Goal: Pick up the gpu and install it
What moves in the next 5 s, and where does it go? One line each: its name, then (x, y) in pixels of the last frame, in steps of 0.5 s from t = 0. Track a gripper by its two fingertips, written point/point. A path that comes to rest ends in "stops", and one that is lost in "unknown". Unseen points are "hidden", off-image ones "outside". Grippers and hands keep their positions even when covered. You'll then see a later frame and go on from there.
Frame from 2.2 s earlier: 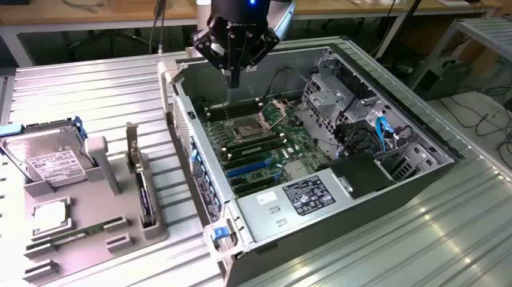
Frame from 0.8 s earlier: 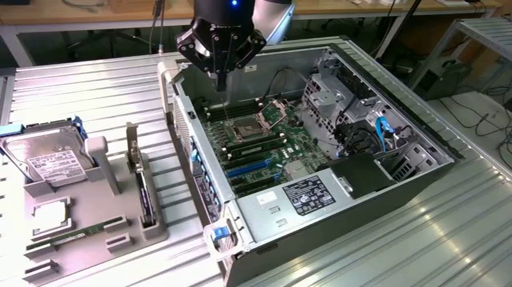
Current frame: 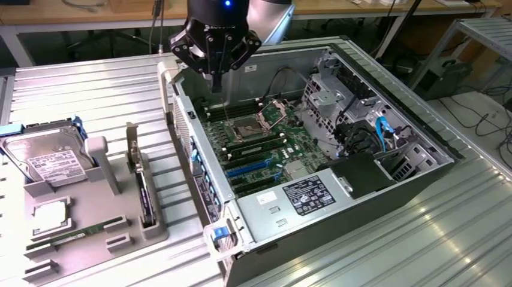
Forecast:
gripper: (215, 90)/(215, 90) (213, 91)/(213, 91) (210, 91)/(210, 91) (208, 92)/(207, 92) (205, 93)/(204, 93) (203, 94)/(202, 94) (200, 95)/(199, 95) (197, 95)/(197, 95) (195, 96)/(194, 96) (192, 97)/(192, 97) (190, 97)/(190, 97)

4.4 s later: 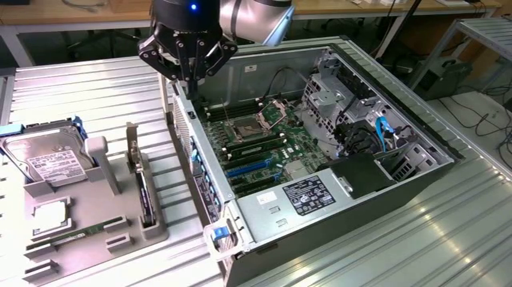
gripper: (193, 96)/(193, 96) (190, 97)/(190, 97) (187, 98)/(187, 98) (184, 99)/(184, 99) (181, 100)/(181, 100) (178, 101)/(177, 101) (174, 103)/(174, 103) (171, 104)/(170, 104) (167, 105)/(167, 105) (163, 107)/(163, 107) (160, 108)/(160, 108)

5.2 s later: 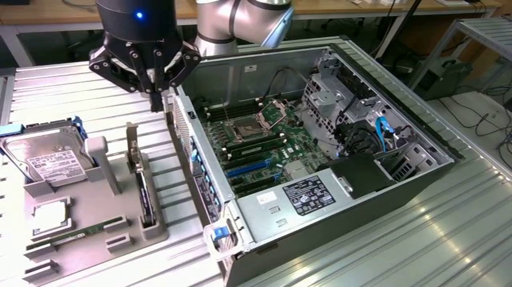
gripper: (158, 109)/(158, 109) (154, 110)/(154, 110) (148, 114)/(148, 114) (144, 118)/(144, 118) (140, 121)/(139, 121) (136, 123)/(136, 123) (132, 125)/(132, 125) stops

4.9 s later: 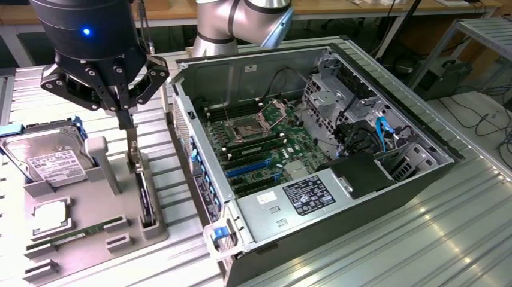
gripper: (128, 126)/(128, 126) (136, 125)/(121, 127) (147, 121)/(108, 127) (148, 124)/(108, 130) (149, 125)/(109, 132) (149, 127)/(110, 134) (149, 129)/(110, 135) (150, 131)/(111, 137) (150, 134)/(111, 140) (151, 136)/(112, 142) (151, 138)/(113, 144)

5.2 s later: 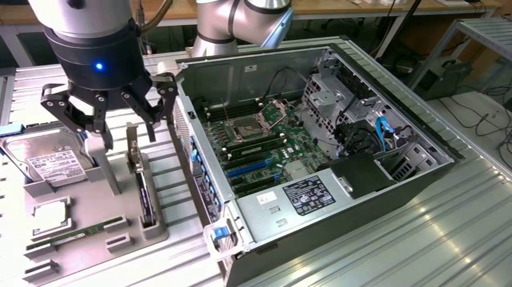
gripper: (151, 139)/(113, 145) (152, 141)/(114, 148) (153, 144)/(115, 151) (154, 148)/(116, 155) (155, 152)/(117, 159) (156, 156)/(119, 164) (157, 161)/(120, 168) (157, 163)/(121, 172) (157, 165)/(122, 173) stops

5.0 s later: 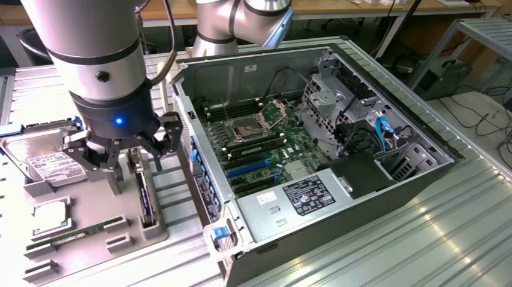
gripper: (158, 168)/(123, 177) (158, 169)/(124, 178) (158, 171)/(125, 180) (159, 173)/(126, 182) (159, 175)/(126, 184) (160, 177)/(127, 186) (160, 179)/(128, 188) (160, 181)/(129, 190) (161, 183)/(130, 193) stops

